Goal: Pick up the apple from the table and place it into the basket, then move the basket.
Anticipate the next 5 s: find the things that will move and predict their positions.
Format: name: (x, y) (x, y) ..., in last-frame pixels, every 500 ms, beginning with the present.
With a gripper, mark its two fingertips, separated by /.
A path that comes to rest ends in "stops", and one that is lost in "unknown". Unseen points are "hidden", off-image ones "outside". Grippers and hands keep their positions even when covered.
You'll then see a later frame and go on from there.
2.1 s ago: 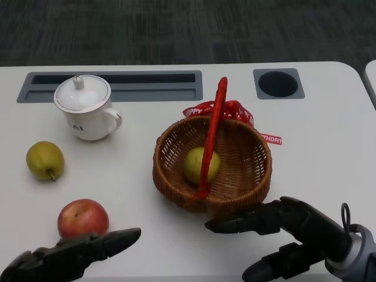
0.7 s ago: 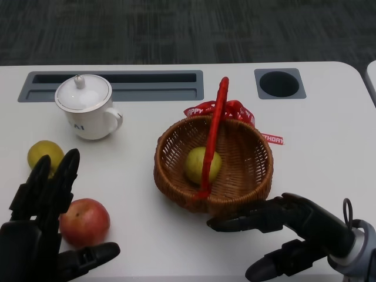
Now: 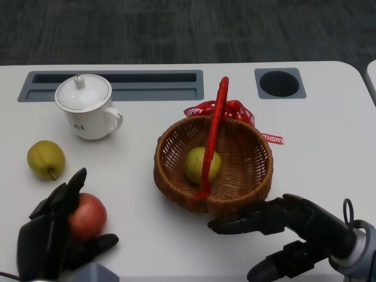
red apple: (83, 217) (84, 210) (98, 183) (112, 156) (147, 132) (177, 144) (181, 152) (191, 168) (198, 179) stops
yellow-green pear: (202, 165) (202, 165) (202, 165) (202, 165) (202, 165) (202, 165) (200, 162) (201, 157) (203, 155) stops
left gripper: (118, 238)/(85, 169) (115, 225)/(86, 171) (129, 204)/(103, 143) (143, 183)/(119, 116) (174, 160)/(159, 92) (197, 171)/(193, 110) (202, 172)/(198, 106) (202, 163)/(200, 97) (190, 169)/(190, 102) (157, 198)/(160, 127) (130, 220)/(133, 145)
right gripper: (248, 278)/(209, 225) (248, 281)/(208, 228) (247, 281)/(207, 231) (245, 281)/(206, 235) (245, 281)/(205, 240) (246, 281)/(206, 245) (250, 281)/(208, 246) (253, 278)/(214, 235) (266, 261)/(229, 210) (282, 230)/(239, 183) (276, 212)/(225, 177)

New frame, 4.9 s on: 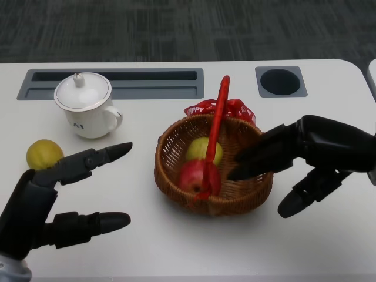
red apple: (198, 179) (198, 179) (204, 174) (191, 176) (190, 161) (225, 123) (263, 101) (273, 99) (270, 99) (267, 99) (267, 99)
wicker basket with red handle: (213, 160) (213, 160) (219, 155) (206, 157) (206, 145) (245, 113) (287, 96) (296, 96) (294, 97) (291, 98) (290, 98)
yellow-green pear: (203, 155) (203, 155) (207, 150) (197, 152) (201, 140) (246, 113) (290, 100) (301, 100) (299, 101) stops
left gripper: (130, 219)/(132, 145) (133, 224)/(134, 149) (137, 234)/(137, 160) (141, 230)/(139, 156) (143, 231)/(139, 159) (145, 260)/(139, 184) (147, 280)/(143, 208) (148, 271)/(146, 203) (148, 253)/(148, 186) (149, 236)/(149, 168) (139, 226)/(141, 158)
right gripper: (280, 213)/(228, 177) (261, 206)/(216, 177) (285, 200)/(237, 182) (266, 201)/(222, 185) (258, 192)/(221, 173) (276, 161)/(247, 137) (302, 141)/(277, 119) (308, 136)/(286, 106) (303, 131)/(285, 86) (298, 126)/(284, 65) (284, 141)/(263, 79)

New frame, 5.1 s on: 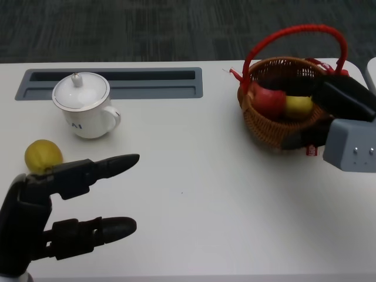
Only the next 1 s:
left gripper: (136, 224)/(139, 156) (132, 222)/(135, 153) (123, 226)/(128, 157)
right gripper: (281, 145)/(257, 83) (262, 189)/(230, 126) (212, 214)/(189, 153)

